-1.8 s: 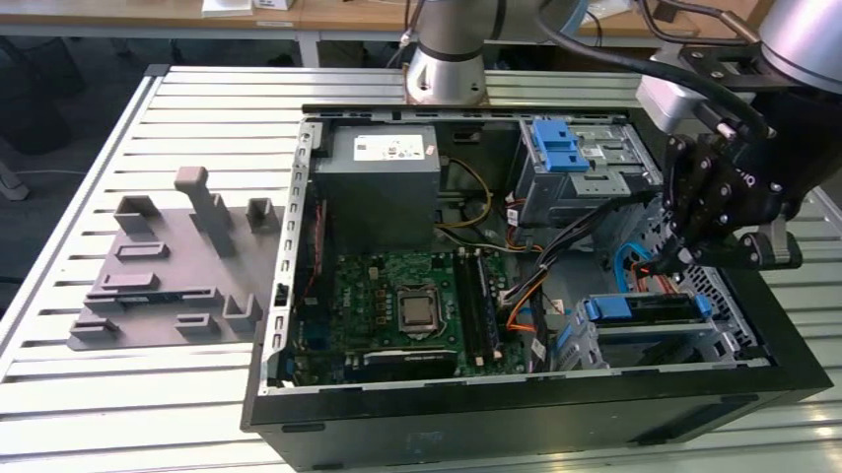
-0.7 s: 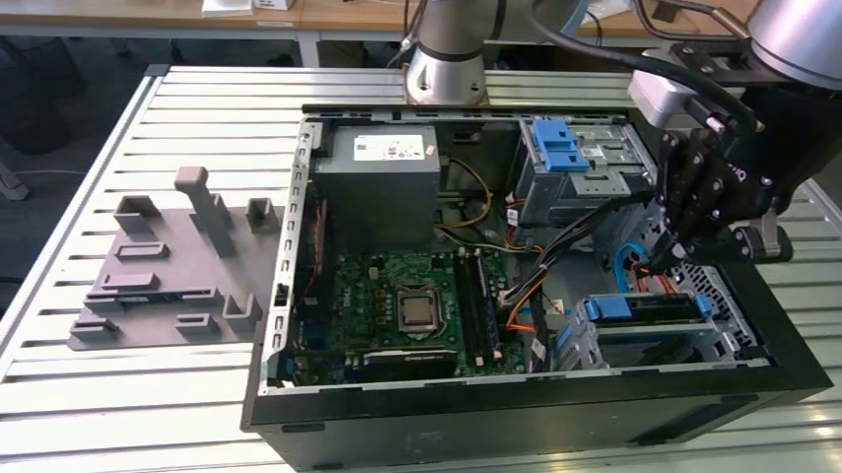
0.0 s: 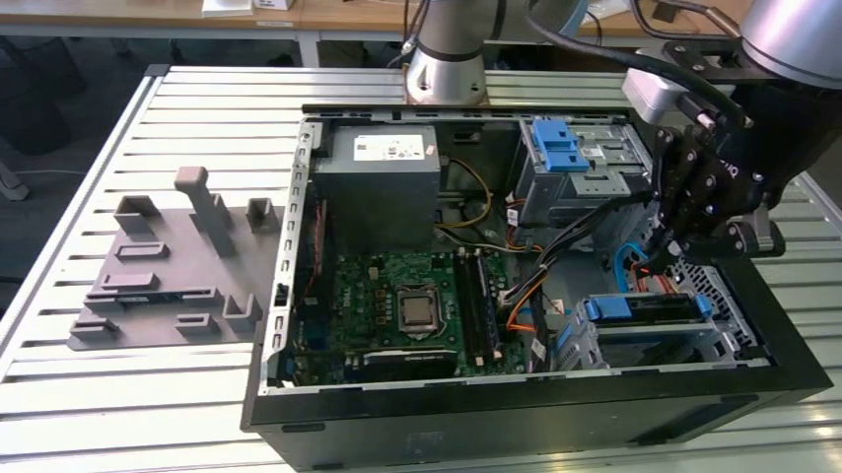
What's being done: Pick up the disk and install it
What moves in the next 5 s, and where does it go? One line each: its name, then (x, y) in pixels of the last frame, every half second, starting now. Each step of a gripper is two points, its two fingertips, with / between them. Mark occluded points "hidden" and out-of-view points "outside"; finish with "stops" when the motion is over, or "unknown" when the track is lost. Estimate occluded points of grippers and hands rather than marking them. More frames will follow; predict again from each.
gripper: (658, 254)/(662, 261) (653, 258)/(657, 265) (653, 259)/(657, 267) (652, 256)/(660, 270) (653, 255)/(660, 269) (649, 260)/(656, 274) (647, 263)/(654, 276) stops

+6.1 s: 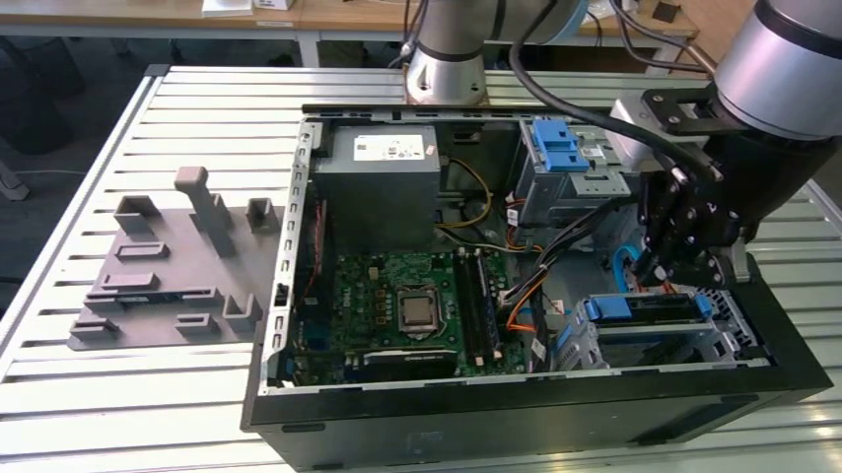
gripper: (646, 275)/(649, 281) (648, 281)/(651, 287) (650, 287)/(653, 293) (652, 290)/(655, 296) stops

